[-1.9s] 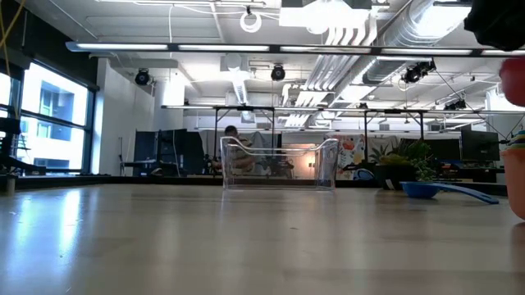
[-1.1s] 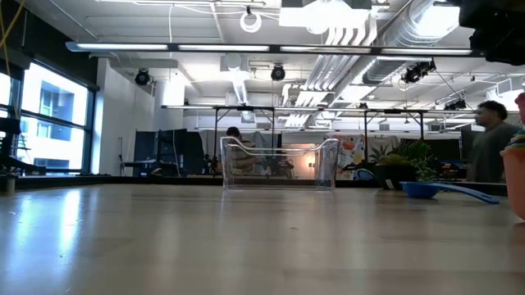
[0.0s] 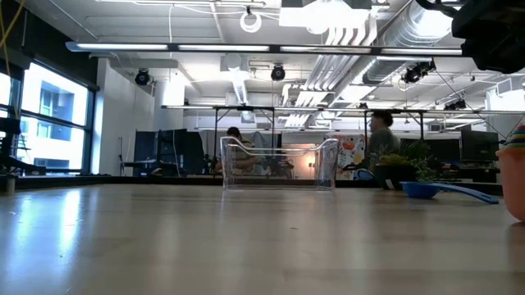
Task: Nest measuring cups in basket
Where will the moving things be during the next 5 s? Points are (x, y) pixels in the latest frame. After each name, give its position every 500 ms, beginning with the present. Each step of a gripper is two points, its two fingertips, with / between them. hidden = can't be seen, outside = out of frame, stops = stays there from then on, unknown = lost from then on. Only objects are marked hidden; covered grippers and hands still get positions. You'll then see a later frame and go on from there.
blue measuring cup: (439, 191) (439, 191) (439, 191) (439, 191) (439, 191) (439, 191) (439, 191) (444, 191) (431, 136) (419, 81) (456, 44)
robot's left gripper: outside outside (162, 9)/(162, 1) (168, 27)/(170, 22) (168, 37)/(171, 34) (167, 43)/(171, 40) stops
robot's right gripper: outside (471, 86)/(488, 93) (439, 98)/(448, 101) (418, 120)/(424, 123) (422, 153)/(428, 155) (421, 172)/(428, 174) (426, 184)/(434, 186) (431, 196)/(435, 196) (422, 165)/(422, 166) (400, 94)/(400, 95) (441, 55)/(441, 55)

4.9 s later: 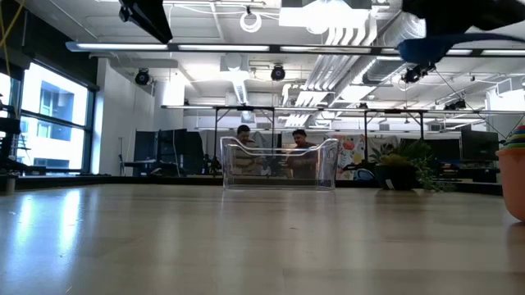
blue measuring cup: (450, 46) (482, 38) (468, 37) (494, 56) (511, 81) (519, 93) (517, 100) (519, 98) (518, 115) (523, 127) (523, 127)
robot's right gripper: (431, 62)/(431, 62) (500, 48)/(500, 48) (482, 70)/(483, 70) (521, 67)/(521, 67) outside outside outside outside outside outside outside

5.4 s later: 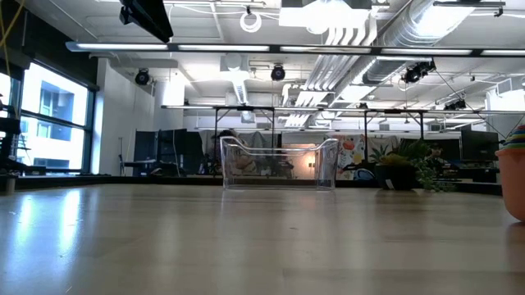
robot's left gripper: (168, 42)/(171, 37) (168, 42)/(171, 37) (168, 41)/(171, 37) (157, 22)/(159, 15) (137, 2)/outside (120, 3)/outside (131, 37)/(125, 27) (137, 70)/(132, 61) (138, 73)/(133, 67) stops
robot's right gripper: outside outside outside outside (514, 25)/outside (477, 39)/(496, 43) (460, 37)/(479, 42) (456, 32)/(475, 37) (454, 28)/(471, 34) (473, 26)/(492, 32) outside

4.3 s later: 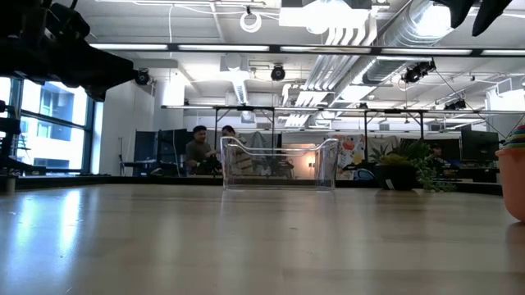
blue measuring cup: (523, 127) (523, 127) (523, 127) (523, 127) (523, 127) (523, 127) (523, 127) (523, 127) (523, 127) (517, 128) (509, 129)
red measuring cup: (521, 131) (521, 131) (521, 131) (521, 131) (521, 131) (521, 131) (521, 131) (521, 131) (521, 131) (516, 132) (507, 135)
orange measuring cup with nested coloured cups: (513, 177) (513, 177) (513, 177) (513, 177) (513, 177) (513, 177) (513, 177) (513, 177) (513, 177) (508, 177) (500, 177)
robot's right gripper: (460, 29)/(477, 35) (516, 26)/outside outside outside outside outside outside outside outside outside outside

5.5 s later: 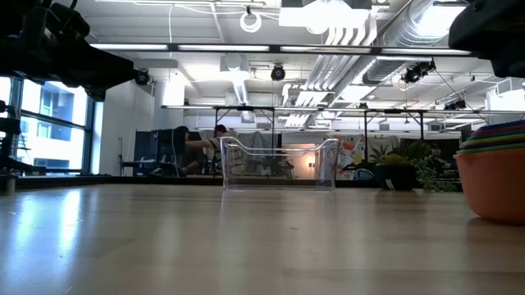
blue measuring cup: (503, 129) (496, 127) (496, 130) (481, 134) (472, 135) (457, 132) (436, 114) (397, 99) (353, 87) (324, 84) (309, 86)
red measuring cup: (501, 134) (495, 134) (495, 136) (479, 139) (471, 140) (456, 137) (435, 119) (397, 103) (352, 90) (323, 87) (308, 88)
orange measuring cup with nested coloured cups: (493, 177) (486, 176) (487, 176) (478, 176) (470, 176) (457, 171) (435, 148) (396, 127) (351, 109) (322, 101) (306, 99)
robot's right gripper: outside outside outside outside outside (500, 183)/outside (474, 156)/(505, 160) (423, 132)/(443, 136) (370, 114)/(384, 118) (335, 103)/(346, 106) (320, 105)/(327, 108)

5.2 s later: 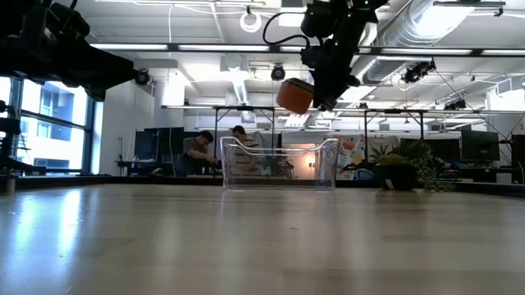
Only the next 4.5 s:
blue measuring cup: (304, 86) (295, 108) (286, 130) (279, 142) (274, 142) (275, 145) (277, 152) (278, 158) stops
red measuring cup: (303, 88) (294, 110) (286, 132) (279, 145) (274, 144) (275, 147) (277, 154) (278, 160) stops
orange measuring cup with nested coloured cups: (300, 98) (292, 119) (284, 141) (277, 154) (271, 155) (272, 158) (275, 166) (276, 171) (276, 170) (279, 173)
robot's right gripper: (315, 106)/(321, 108) (302, 124)/(306, 126) (295, 150)/(300, 151) (296, 164)/(301, 165) (290, 157)/(293, 156) (295, 165)/(296, 164) (298, 171)/(299, 171) (299, 172)/(300, 170) (297, 160)/(298, 159) (305, 160)/(306, 161)

